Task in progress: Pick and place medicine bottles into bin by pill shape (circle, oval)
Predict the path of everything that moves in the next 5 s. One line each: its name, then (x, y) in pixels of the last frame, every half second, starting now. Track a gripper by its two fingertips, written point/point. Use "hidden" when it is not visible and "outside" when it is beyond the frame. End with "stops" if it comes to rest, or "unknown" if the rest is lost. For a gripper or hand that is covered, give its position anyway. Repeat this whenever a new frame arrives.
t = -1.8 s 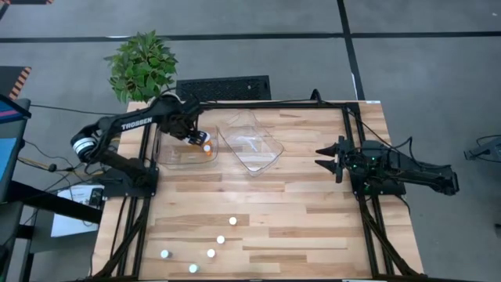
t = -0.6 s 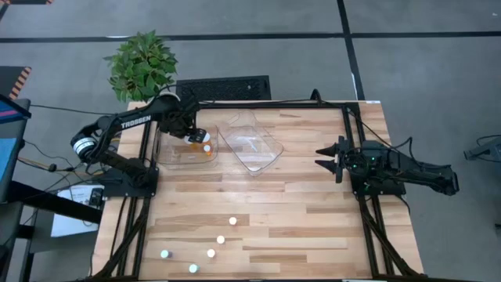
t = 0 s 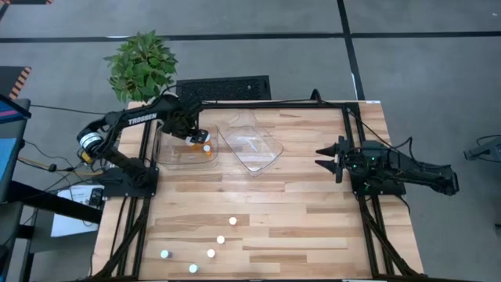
robot's left gripper: (187, 140)/(196, 142) (185, 139)/(198, 143) (184, 139)/(196, 143) (185, 159)/(195, 166) (183, 202)/(190, 214) (167, 241)/(175, 255) (162, 249)/(171, 263) (163, 248)/(171, 262) (162, 249)/(168, 260) (163, 252)/(166, 258) (166, 250)/(169, 255)

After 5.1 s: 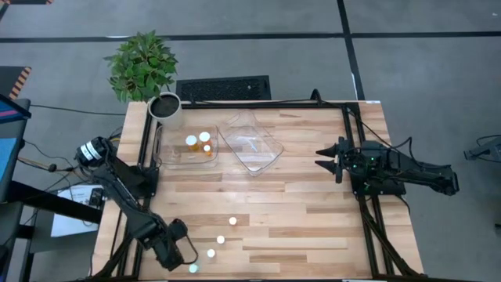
robot's left gripper: (169, 248)/(172, 253) (189, 221)/(192, 226) (193, 172)/(197, 175) (190, 152)/(195, 154) (187, 145)/(192, 147) (184, 152)/(189, 155) (191, 152)/(196, 155) (190, 151)/(197, 156) (188, 150)/(196, 155) (188, 145)/(196, 149) (206, 144)/(211, 149)

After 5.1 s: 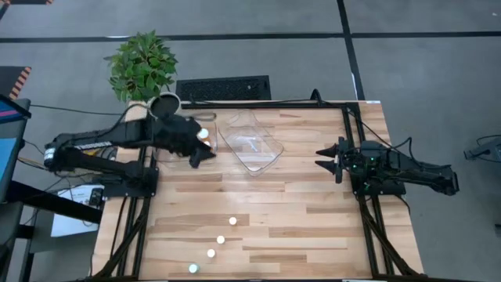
robot's left gripper: (212, 149)/(216, 155) (235, 190)/(236, 203) (242, 204)/(239, 221) (239, 215)/(234, 230) (237, 215)/(232, 230) (237, 215)/(232, 230) (237, 216)/(232, 229) (237, 216)/(232, 229) (236, 217)/(233, 226) (236, 219)/(234, 224) (236, 205)/(234, 212)

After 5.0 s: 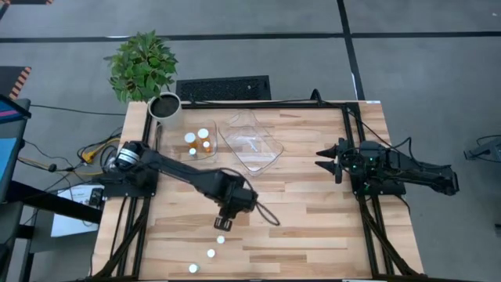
robot's left gripper: (236, 205)/(234, 212) (248, 149)/(247, 156) (245, 111)/(246, 116) (248, 129)/(249, 133) (250, 128)/(252, 133) (251, 129)/(252, 134) (249, 128)/(251, 136) (246, 125)/(249, 136) (245, 130)/(247, 141) (247, 187)/(244, 201) (235, 229)/(235, 246)

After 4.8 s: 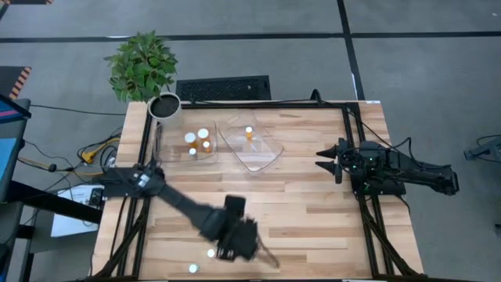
robot's left gripper: (240, 217)/(237, 233) (230, 231)/(230, 247) (226, 229)/(227, 244) (228, 214)/(231, 231) (229, 221)/(231, 236) (225, 227)/(226, 242) (222, 231)/(223, 246) (223, 232)/(223, 247) (222, 233)/(222, 248) (222, 234)/(222, 244) (225, 231)/(225, 238)

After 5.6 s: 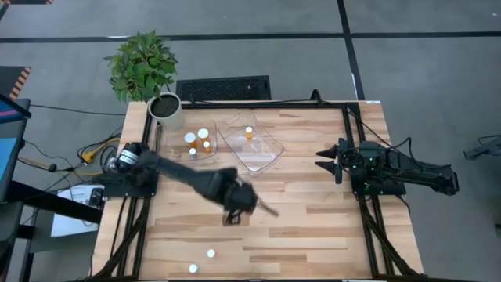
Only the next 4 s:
robot's left gripper: (236, 193)/(237, 200) (254, 135)/(256, 141) (259, 136)/(260, 141) (260, 135)/(262, 140) (258, 138)/(260, 143) (257, 139)/(259, 144) (257, 139)/(260, 145) (256, 137)/(260, 146) (254, 134)/(257, 144)

